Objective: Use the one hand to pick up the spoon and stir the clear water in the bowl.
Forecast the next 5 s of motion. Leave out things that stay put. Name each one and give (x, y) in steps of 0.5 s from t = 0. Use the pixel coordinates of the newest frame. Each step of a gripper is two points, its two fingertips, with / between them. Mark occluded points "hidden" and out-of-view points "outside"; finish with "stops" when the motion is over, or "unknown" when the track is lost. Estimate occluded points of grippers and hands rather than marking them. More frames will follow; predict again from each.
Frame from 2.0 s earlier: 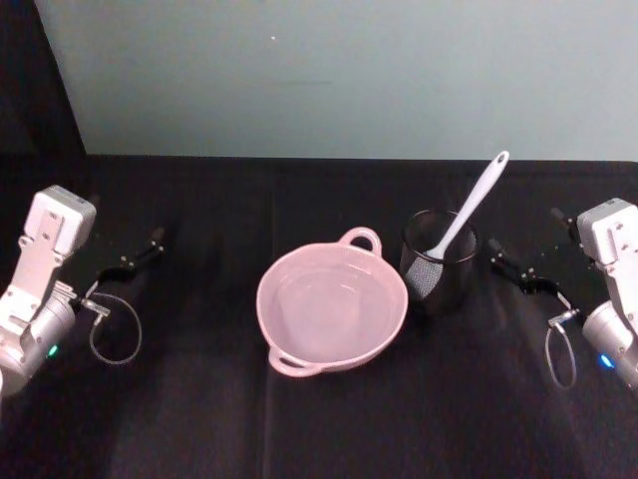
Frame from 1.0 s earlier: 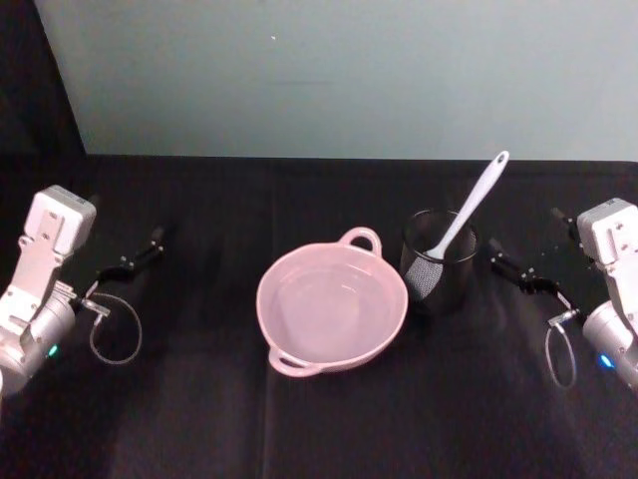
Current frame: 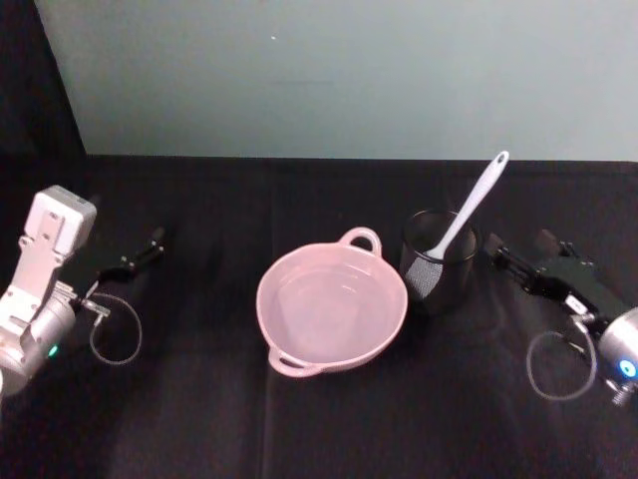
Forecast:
white silicone spoon: (456, 230) (456, 230) (456, 230) (456, 230) (455, 228) (455, 213) (461, 170) (463, 158) (463, 159) (408, 159) (337, 252)
robot's right gripper: (489, 243)/(538, 237) (470, 189)/(504, 201) (469, 157)/(498, 174) (476, 160)/(496, 173) (484, 167)/(491, 171) (484, 153)/(489, 153) (478, 104)/(486, 100) (478, 95)/(486, 91) (478, 96)/(486, 92) (408, 105)/(415, 99) (331, 205)/(338, 199)

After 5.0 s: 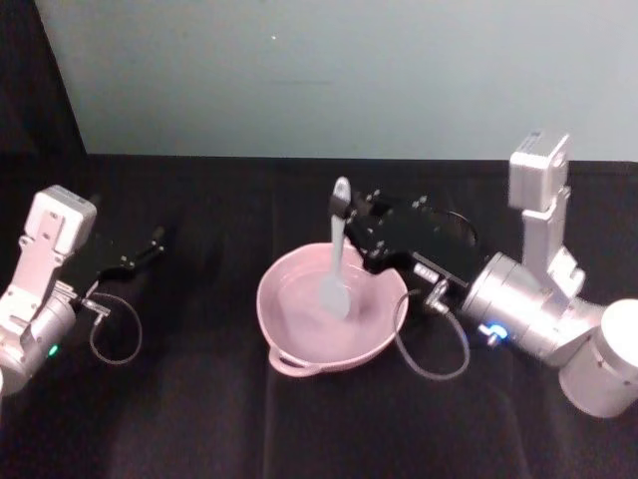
white silicone spoon: (337, 252) (311, 271) (304, 245) (333, 241) (363, 237) (335, 273) (301, 256) (327, 225) (352, 235) (320, 267) (303, 253)
robot's right gripper: (331, 205)/(338, 199) (306, 225)/(312, 219) (296, 193)/(302, 188) (340, 172)/(346, 168) (360, 187)/(367, 182) (324, 230)/(330, 224) (290, 208)/(297, 202) (321, 169)/(327, 165) (357, 183)/(364, 179) (315, 223)/(321, 217) (284, 206)/(290, 200)

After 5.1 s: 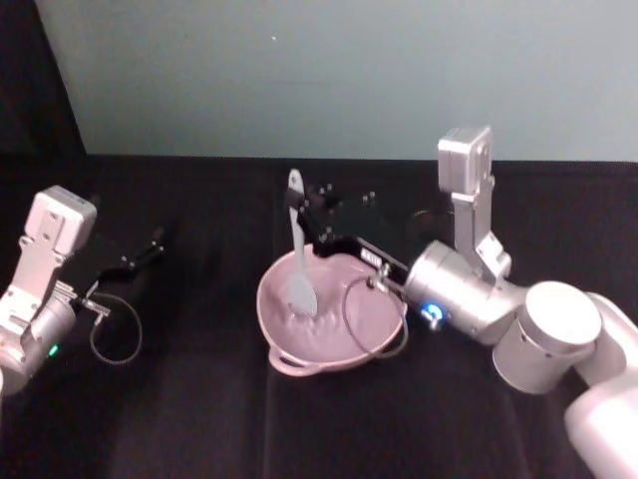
white silicone spoon: (300, 247) (318, 253) (336, 258) (345, 249) (351, 235) (358, 222) (342, 254) (306, 264) (316, 248) (341, 233) (323, 238)
robot's right gripper: (288, 195)/(295, 190) (344, 171)/(351, 166) (347, 196)/(354, 190) (287, 220)/(293, 214) (290, 178)/(296, 173) (352, 165)/(358, 161) (343, 201)/(350, 195) (282, 219)/(288, 213) (296, 182)/(302, 177) (345, 180)/(352, 175) (308, 221)/(314, 215)

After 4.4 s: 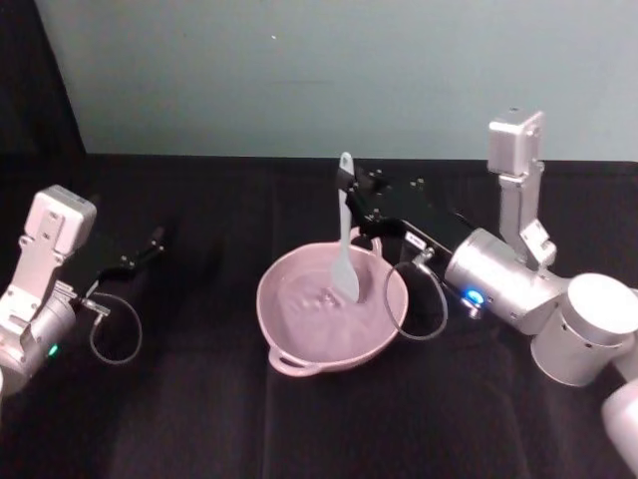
white silicone spoon: (345, 233) (327, 237) (309, 241) (302, 237) (362, 230) (335, 263) (284, 267) (311, 233) (360, 232) (308, 268) (342, 209)
robot's right gripper: (339, 177)/(345, 173) (325, 209)/(332, 203) (274, 218)/(281, 212) (292, 183)/(299, 178) (359, 173)/(366, 169) (329, 209)/(335, 204) (267, 213)/(274, 207) (300, 176)/(307, 172) (356, 175)/(363, 171) (292, 221)/(298, 215) (326, 154)/(333, 147)

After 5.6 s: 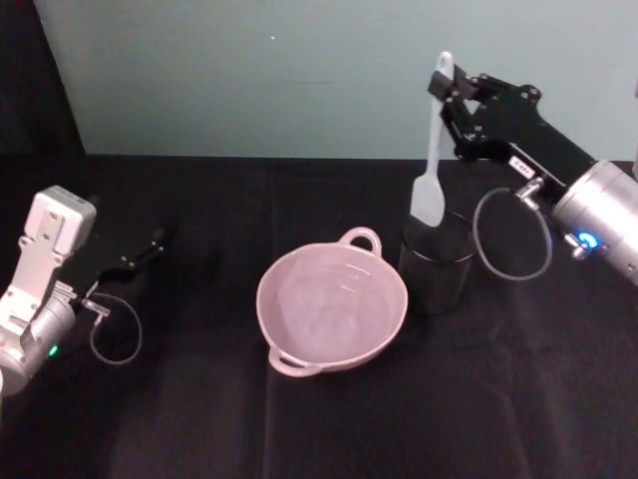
white silicone spoon: (434, 146) (440, 166) (440, 190) (439, 208) (439, 216) (442, 227) (448, 227) (452, 234) stops
robot's right gripper: (437, 81)/(446, 76) (450, 109)/(458, 105) (443, 139)/(451, 137) (445, 143)/(453, 140) (448, 155)/(455, 154) (460, 166)/(467, 166) (471, 166)/(478, 166) (476, 177)/(484, 179) (489, 175)/(519, 177) (522, 182)/(578, 175) (520, 227)/(578, 209)

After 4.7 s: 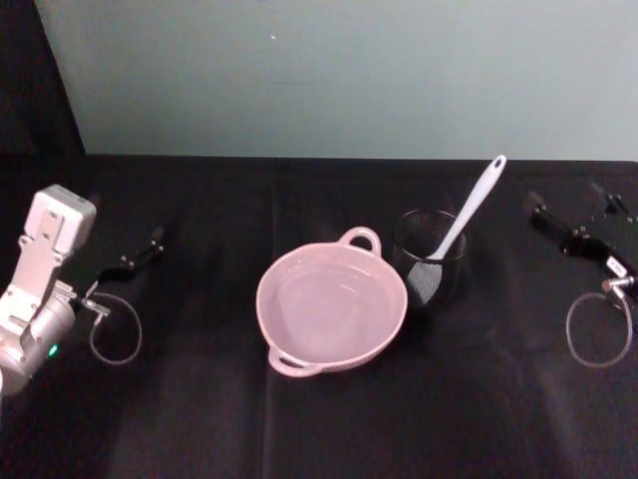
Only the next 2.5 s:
robot's right gripper: (528, 203)/(585, 192) (508, 231)/(566, 209) (501, 234)/(559, 209) stops

